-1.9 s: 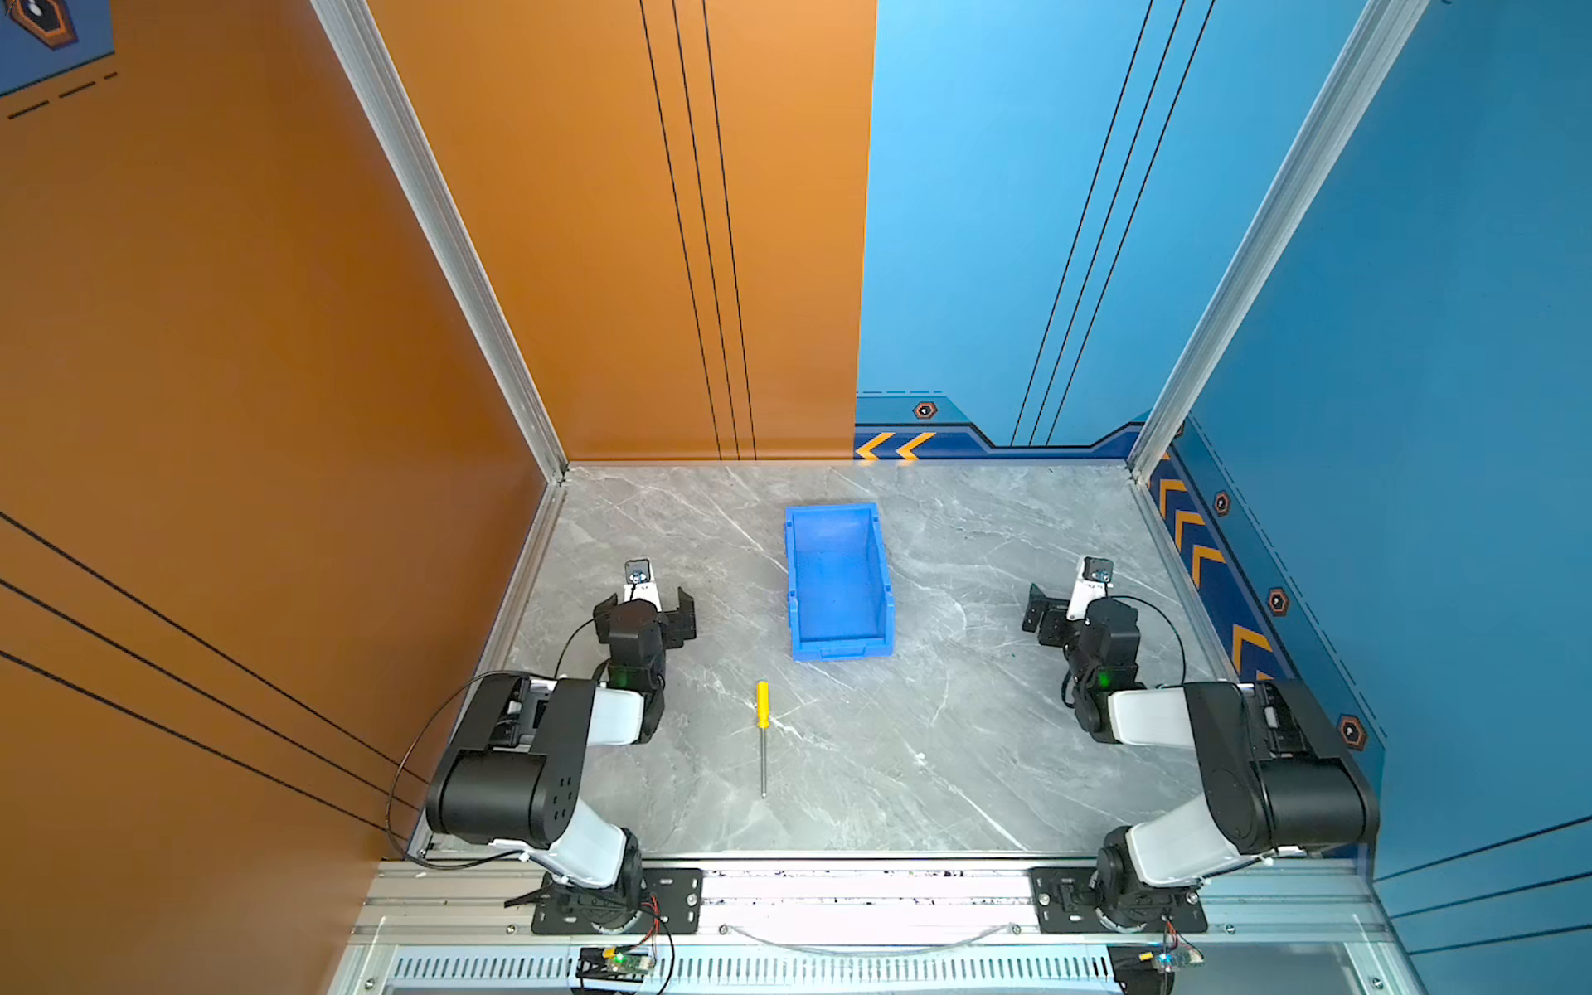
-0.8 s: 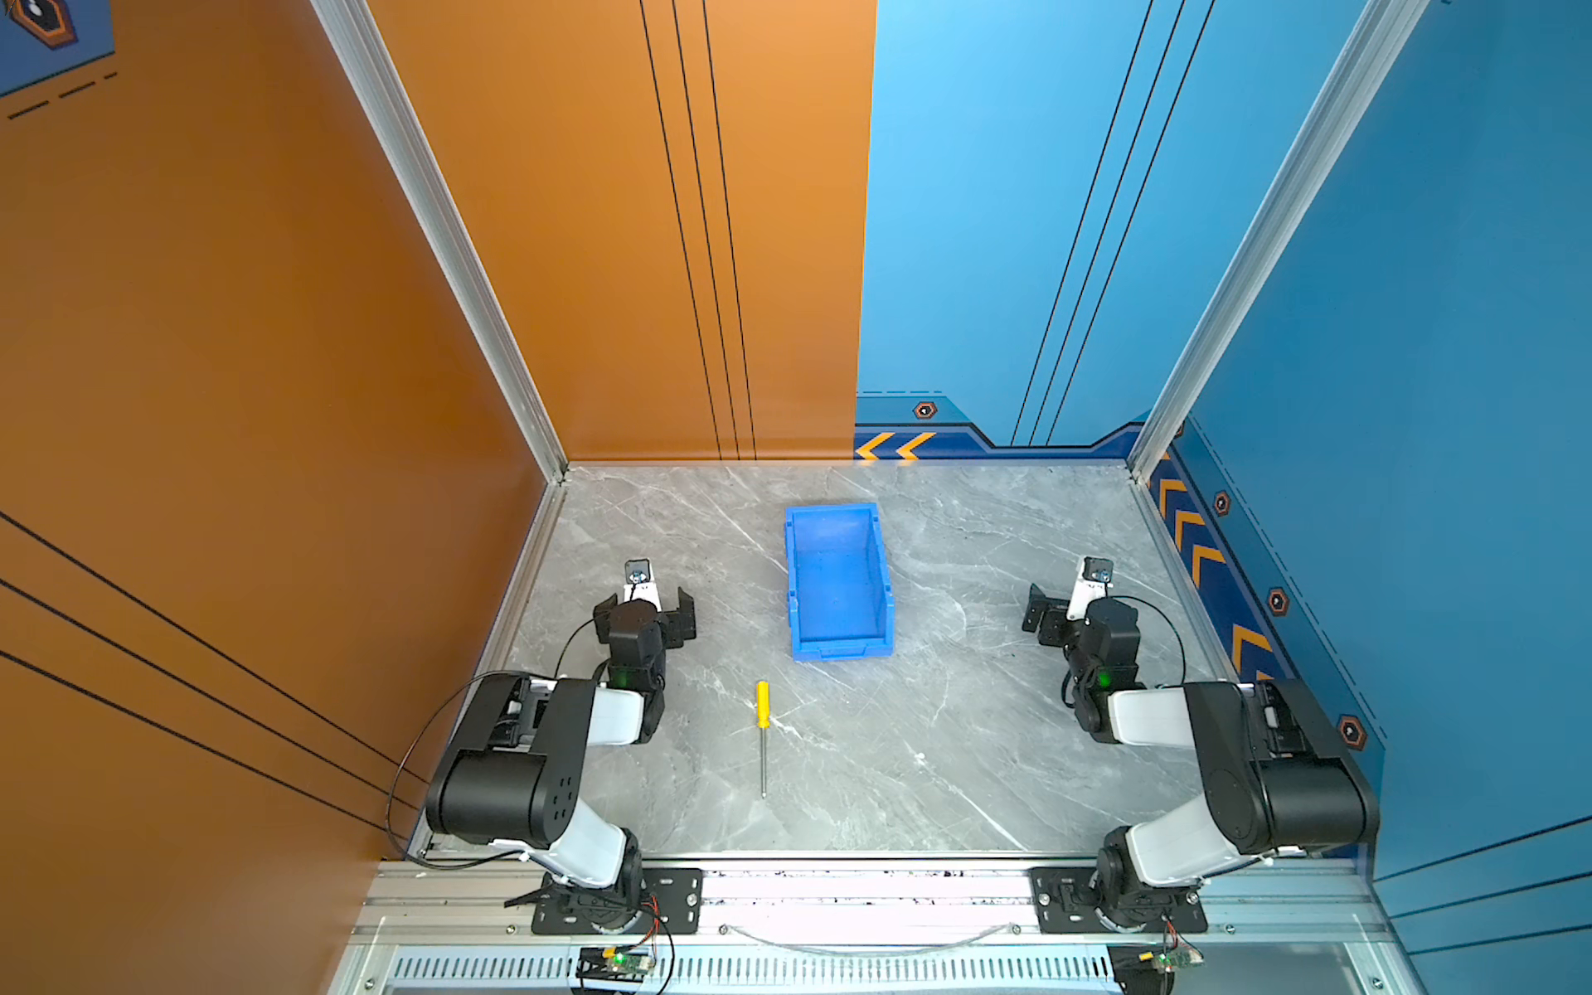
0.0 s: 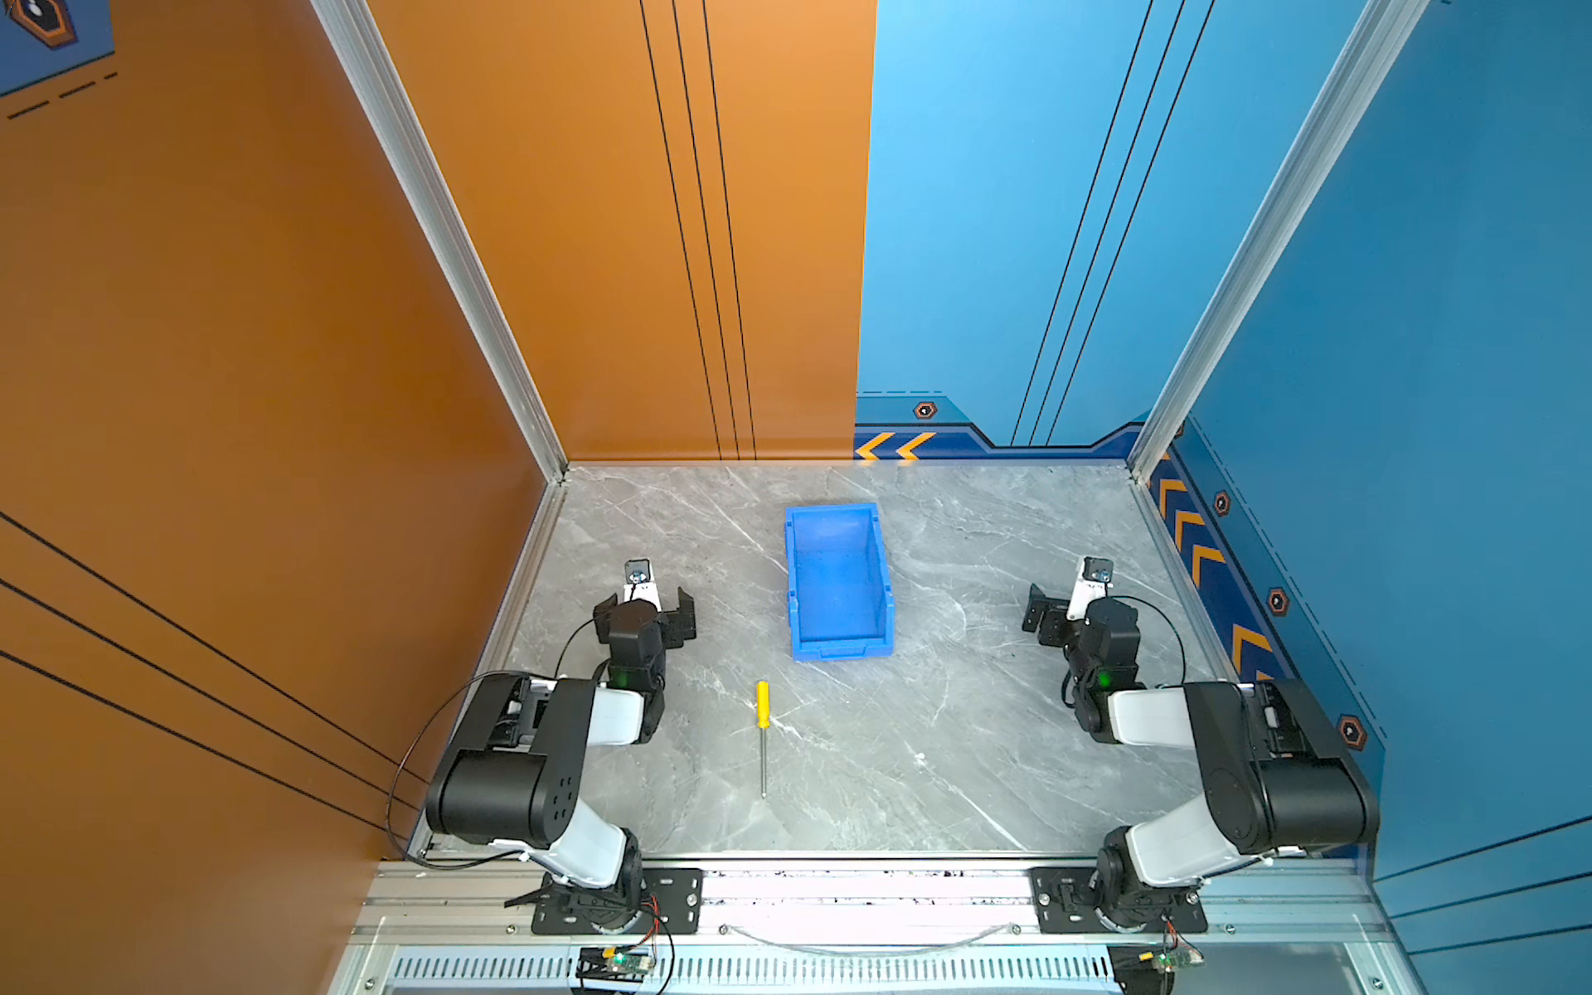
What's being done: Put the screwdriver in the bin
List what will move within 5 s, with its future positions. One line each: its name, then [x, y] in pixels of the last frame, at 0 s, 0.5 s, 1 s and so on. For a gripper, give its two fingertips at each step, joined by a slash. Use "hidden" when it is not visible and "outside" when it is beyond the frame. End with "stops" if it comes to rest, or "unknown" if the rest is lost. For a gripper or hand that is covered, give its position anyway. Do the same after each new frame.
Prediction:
robot's left gripper: [620, 597]/[679, 592] [615, 594]/[675, 588] [601, 595]/[664, 585] [626, 609]/[689, 600] [682, 630]/[743, 621] [721, 668]/[780, 659] [736, 706]/[785, 700] [740, 711]/[779, 707] [751, 709]/[773, 707] stops
robot's right gripper: [1034, 587]/[1095, 595] [1041, 582]/[1105, 591] [1033, 565]/[1101, 573] [988, 597]/[1057, 598] [924, 638]/[980, 612] [879, 710]/[917, 648] [881, 738]/[914, 673] [873, 746]/[903, 681] [864, 748]/[892, 682] [869, 744]/[897, 676] [876, 740]/[906, 671]

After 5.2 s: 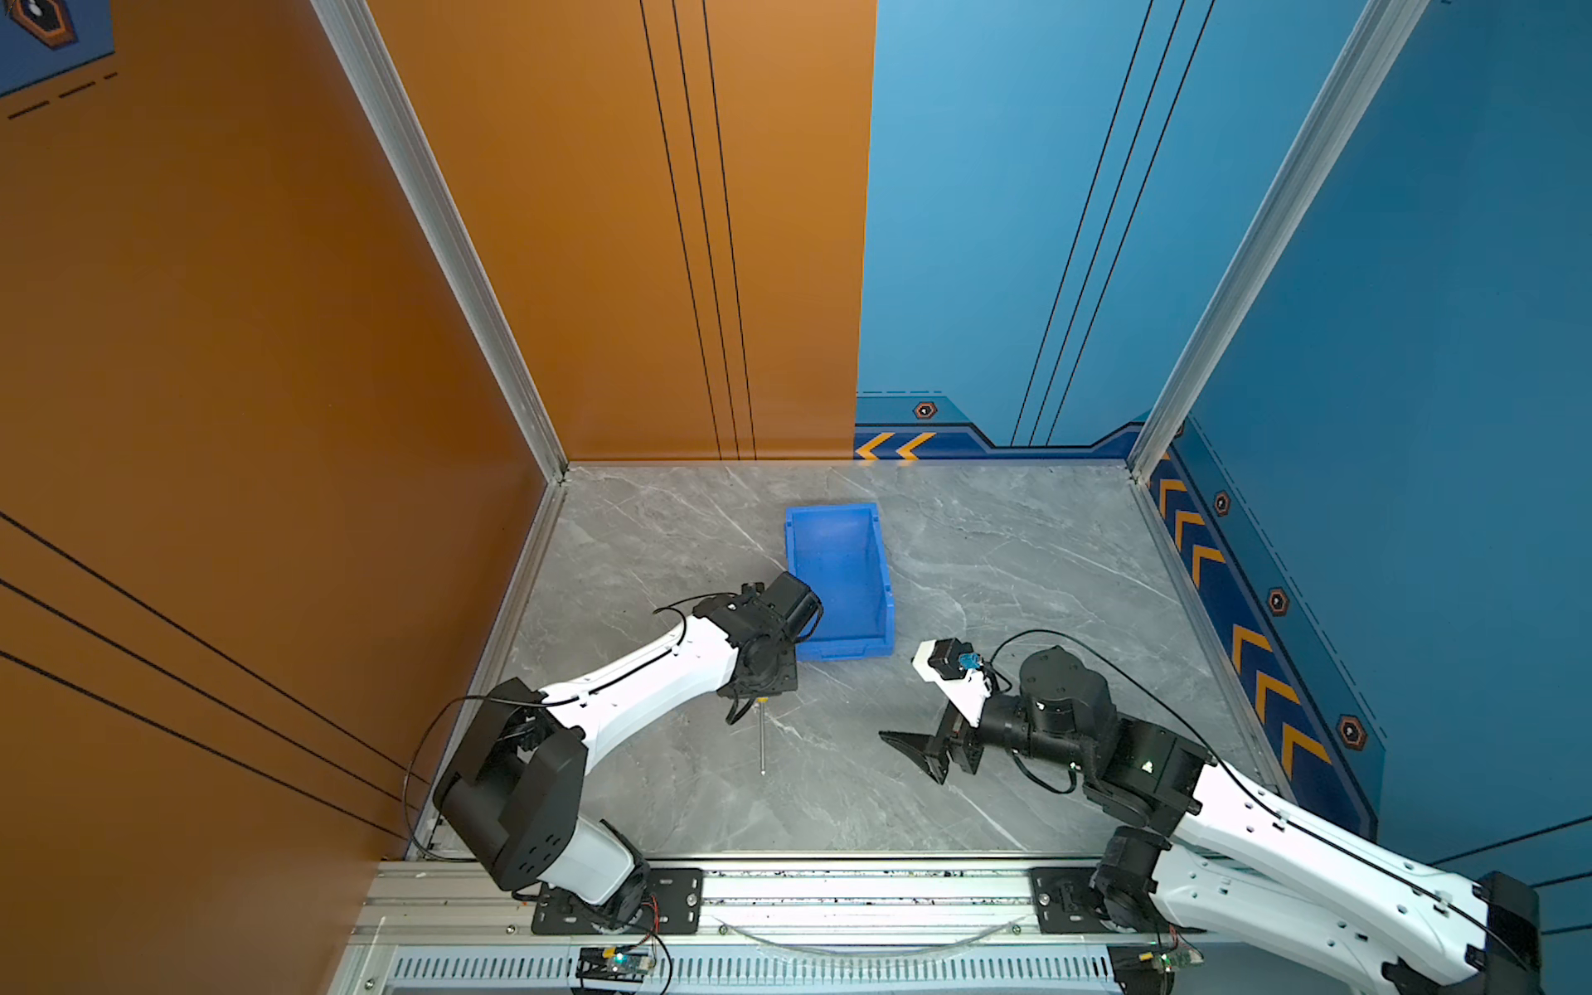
yellow-handled screwdriver: [761, 711] [798, 636] [829, 588] stops
robot's left gripper: [759, 681]/[769, 681] [791, 601]/[801, 599] [835, 554]/[844, 553] [834, 564]/[842, 563] [830, 577]/[838, 576] [828, 583]/[836, 582] [828, 583]/[836, 582] [824, 583]/[841, 582] [823, 586]/[850, 584] [819, 575]/[863, 571] [822, 567]/[880, 563]
robot's right gripper: [882, 734]/[912, 665] [889, 708]/[924, 646] [887, 678]/[927, 624] [888, 660]/[930, 611] [889, 651]/[933, 605] [894, 643]/[937, 599] [897, 641]/[940, 600] [900, 634]/[944, 592] [908, 629]/[952, 586] [926, 631]/[972, 590] [944, 632]/[994, 594]

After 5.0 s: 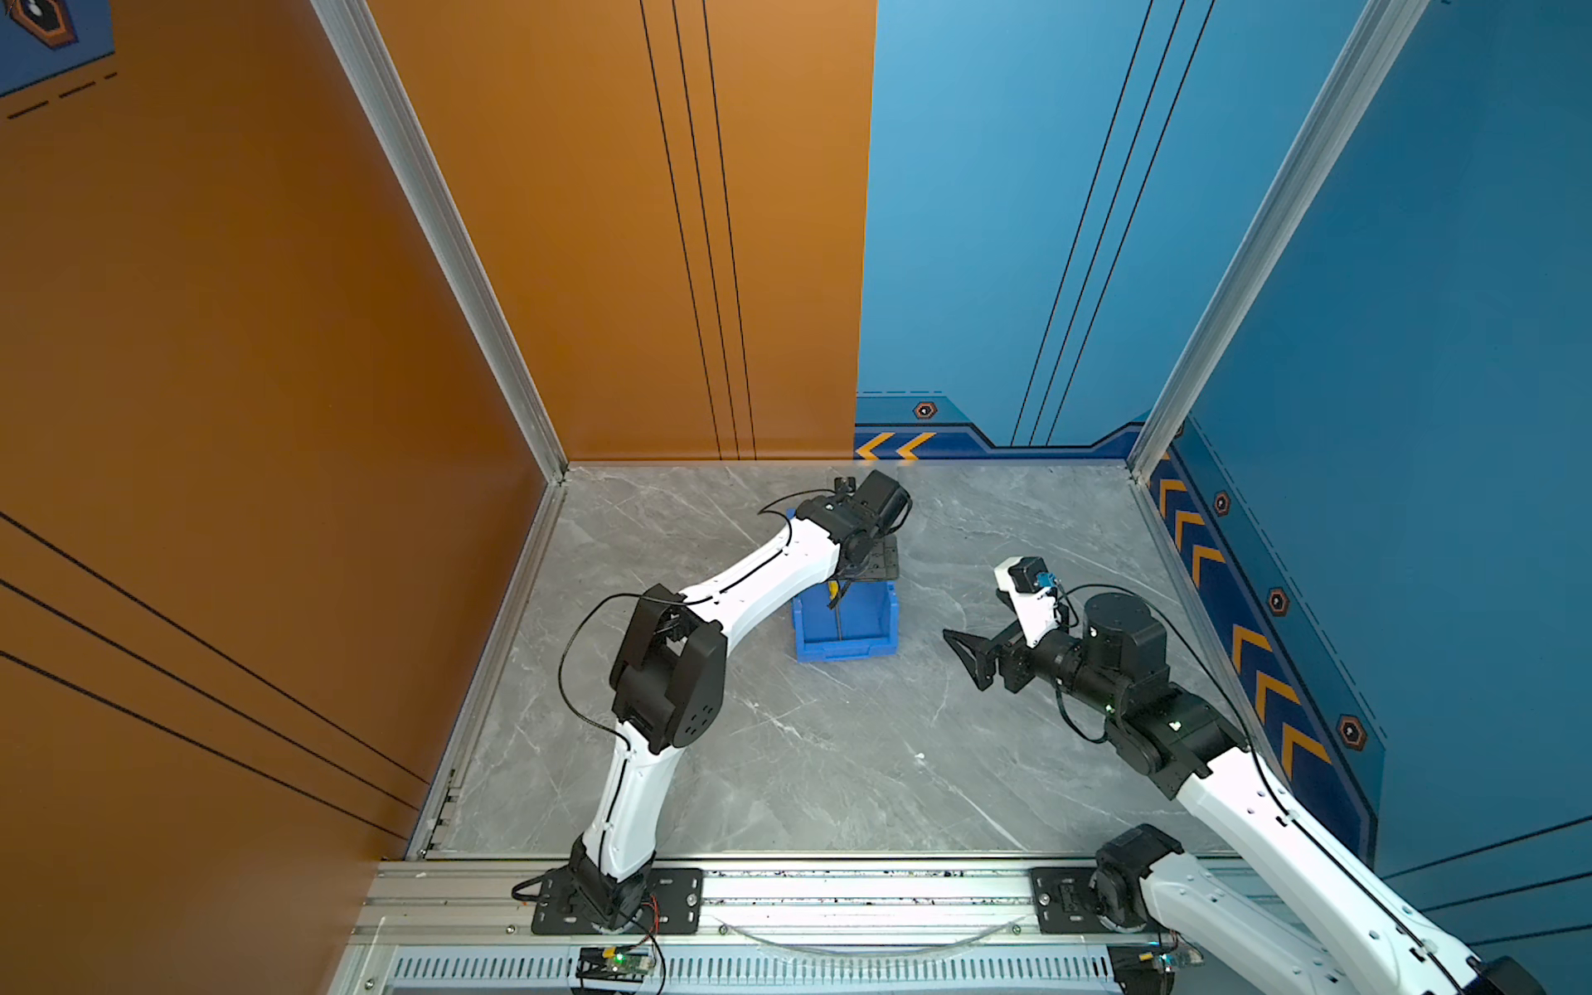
robot's left gripper: [823, 566]/[881, 563] [824, 573]/[885, 575] [775, 601]/[838, 613] [671, 623]/[734, 622] [606, 636]/[671, 626] [594, 654]/[658, 643] [600, 644]/[662, 633] [617, 610]/[677, 603] stops
robot's right gripper: [946, 633]/[996, 595] [967, 632]/[1023, 600] [980, 621]/[1041, 604] [1024, 621]/[1091, 621] [1045, 628]/[1111, 636] [1058, 628]/[1123, 640] [1043, 605]/[1103, 614] [1037, 595]/[1095, 602] [1026, 587]/[1084, 591] stops

